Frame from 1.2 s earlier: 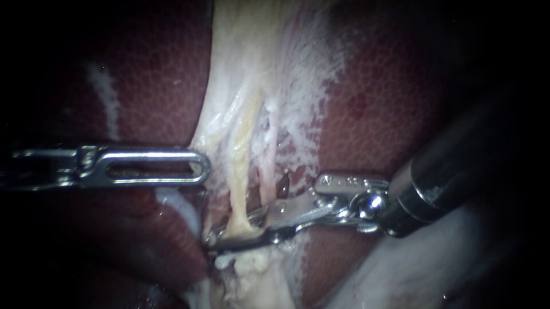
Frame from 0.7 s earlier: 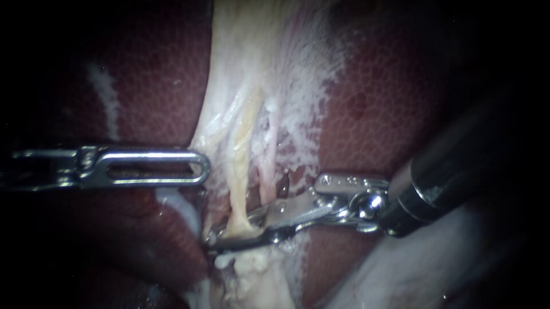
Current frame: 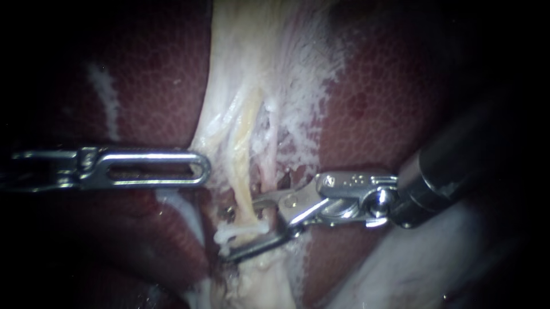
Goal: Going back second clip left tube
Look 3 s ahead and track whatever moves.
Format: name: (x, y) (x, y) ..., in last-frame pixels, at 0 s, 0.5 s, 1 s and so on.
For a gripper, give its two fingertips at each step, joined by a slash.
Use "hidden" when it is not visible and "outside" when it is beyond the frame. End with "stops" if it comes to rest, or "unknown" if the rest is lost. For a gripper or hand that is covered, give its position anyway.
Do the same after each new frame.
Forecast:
white surgical clip: (242, 232) (242, 231) (243, 231) (244, 231) (248, 231) (253, 231) (254, 231)
yellowish duct tube: (243, 171) (244, 171) (244, 171) (245, 171) (254, 172) (264, 173) (265, 173)
left gripper: (210, 167)/(207, 173) (209, 167)/(207, 173) (209, 167)/(206, 173) (211, 168)/(208, 174) (227, 170)/(224, 176) (248, 173)/(245, 178) (250, 173)/(247, 179)
right gripper: (219, 214)/(223, 259) (260, 187)/(263, 238) (301, 161)/(303, 217) (330, 144)/(334, 204) (337, 144)/(343, 203) stops

